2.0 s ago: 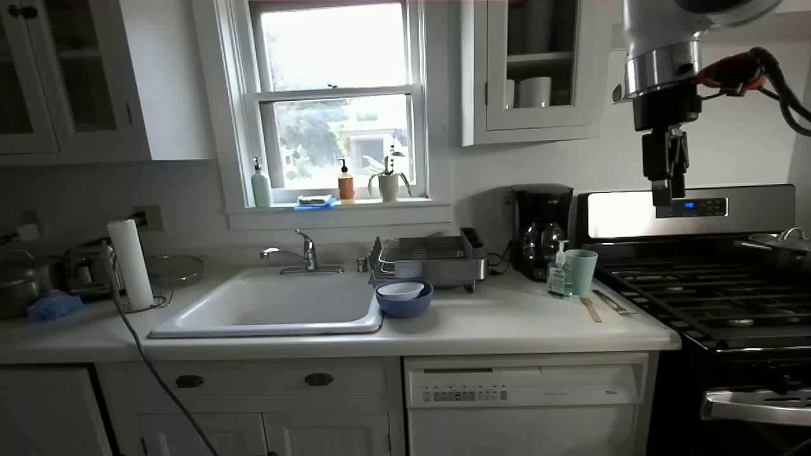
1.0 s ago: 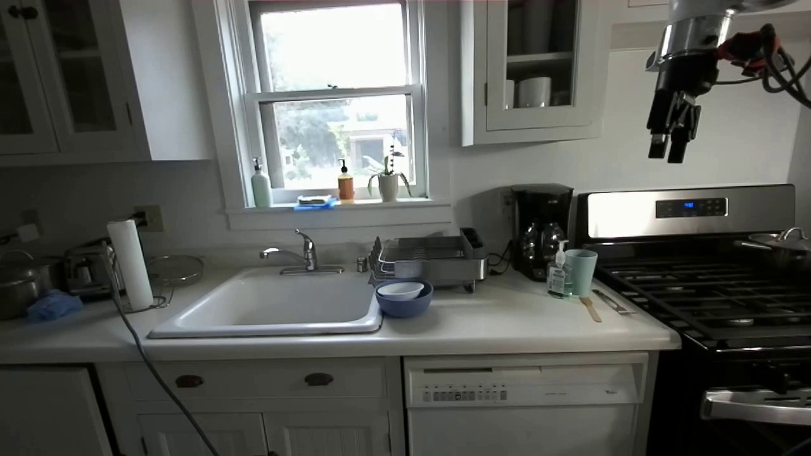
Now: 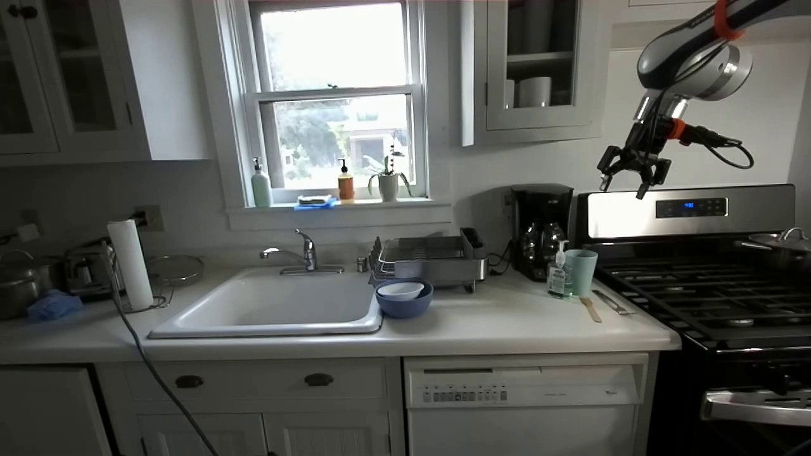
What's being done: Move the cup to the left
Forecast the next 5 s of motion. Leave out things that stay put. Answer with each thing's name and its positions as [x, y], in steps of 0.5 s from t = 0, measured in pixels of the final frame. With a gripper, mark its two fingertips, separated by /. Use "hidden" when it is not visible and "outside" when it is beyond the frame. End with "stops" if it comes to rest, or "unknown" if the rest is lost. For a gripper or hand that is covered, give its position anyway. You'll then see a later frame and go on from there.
mint green cup: [579, 272] [579, 272] [579, 272] [579, 272] [579, 272] [579, 272] [580, 272] [583, 271] [604, 272] [626, 264] [627, 275]
gripper: [638, 199]/[605, 192] [645, 206]/[610, 199] [627, 217]/[593, 210] [622, 233]/[589, 226] [620, 247]/[588, 240] [612, 254]/[589, 249] [607, 260]/[588, 256] [599, 262]/[597, 261] [623, 264]/[622, 264] [648, 255]/[646, 255] [652, 264]/[650, 264]

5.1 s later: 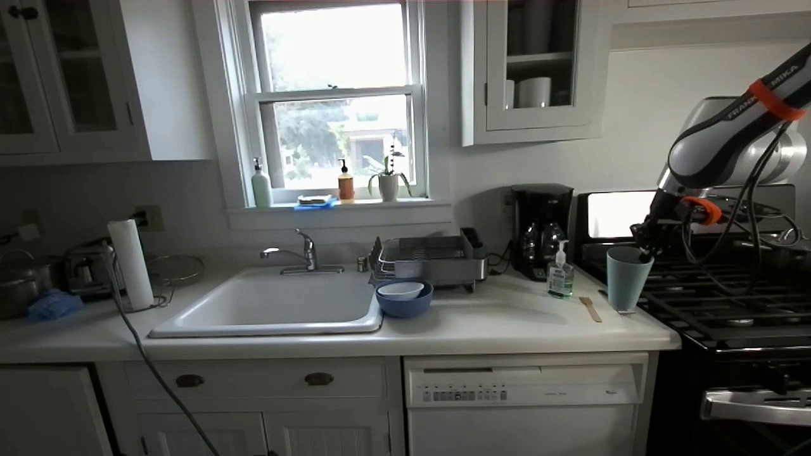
mint green cup: [627, 279] [605, 269] [574, 254] [533, 235] [495, 221] [469, 231] [459, 250] [454, 249] [448, 251] [445, 260] [443, 270]
gripper: [643, 261]/[642, 261] [617, 248]/[616, 248] [616, 247]/[615, 247] [565, 212]/[564, 213] [506, 196]/[505, 197] [485, 214]/[484, 214] [474, 235]/[473, 235] [474, 235]/[472, 235] [464, 237]/[463, 236] [460, 244]/[459, 244] [457, 256]/[456, 256]

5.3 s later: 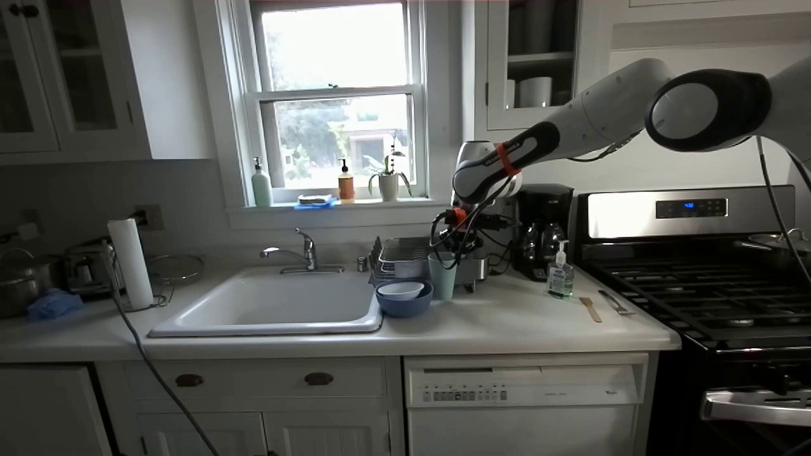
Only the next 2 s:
gripper: [457, 263]/[456, 263] [459, 264]/[449, 262] [479, 244]/[454, 242] [530, 241]/[501, 249] [565, 236]/[534, 249]

